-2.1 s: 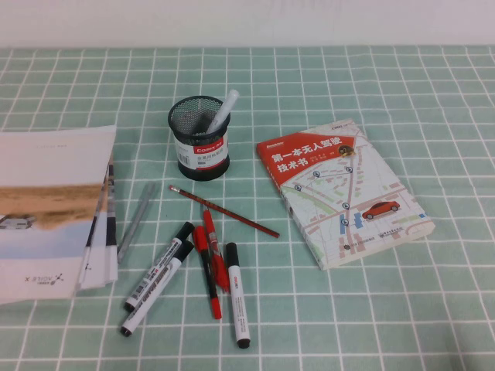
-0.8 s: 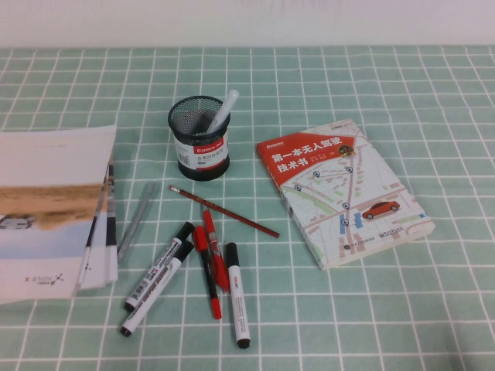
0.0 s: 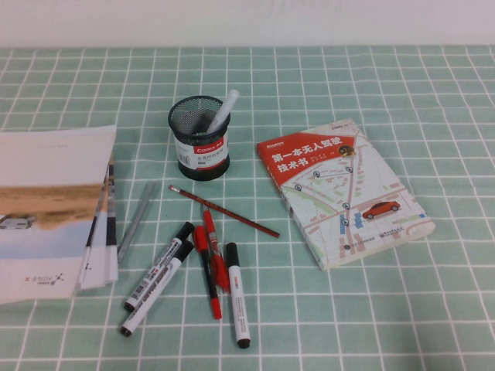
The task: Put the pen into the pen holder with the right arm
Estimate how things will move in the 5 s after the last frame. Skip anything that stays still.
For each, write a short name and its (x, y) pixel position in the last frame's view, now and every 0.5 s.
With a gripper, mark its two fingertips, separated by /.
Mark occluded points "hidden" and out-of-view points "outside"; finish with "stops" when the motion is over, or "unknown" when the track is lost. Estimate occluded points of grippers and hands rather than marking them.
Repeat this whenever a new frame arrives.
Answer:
white marker with black cap: (237, 295) (237, 295) (237, 295) (237, 295) (240, 295) (251, 292) (249, 267) (206, 146) (202, 83) (200, 89) (198, 103)
robot's right gripper: outside outside (397, 252)/(397, 252) (267, 276)/(268, 276) (231, 287)/(252, 280) (235, 292)/(255, 285) (261, 286)/(271, 282) (200, 161)/(210, 157) (196, 79)/(206, 75) (191, 87)/(200, 84) (193, 103)/(205, 100)

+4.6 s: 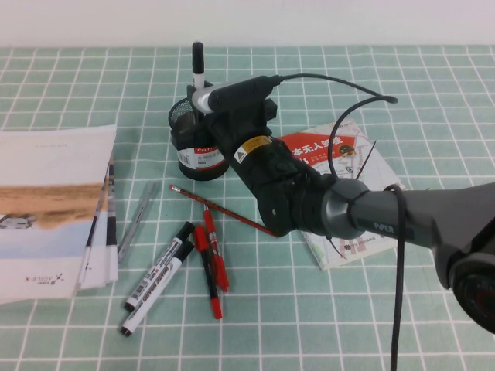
white marker with black cap: (200, 94) (197, 105) (195, 117) (194, 122) stops
robot's right gripper: (193, 93)/(202, 90) (191, 106)/(207, 101) (183, 109)/(202, 103) (264, 154)/(264, 154) (333, 206)/(333, 206) (398, 287)/(398, 287) (406, 291)/(406, 291) outside outside stops

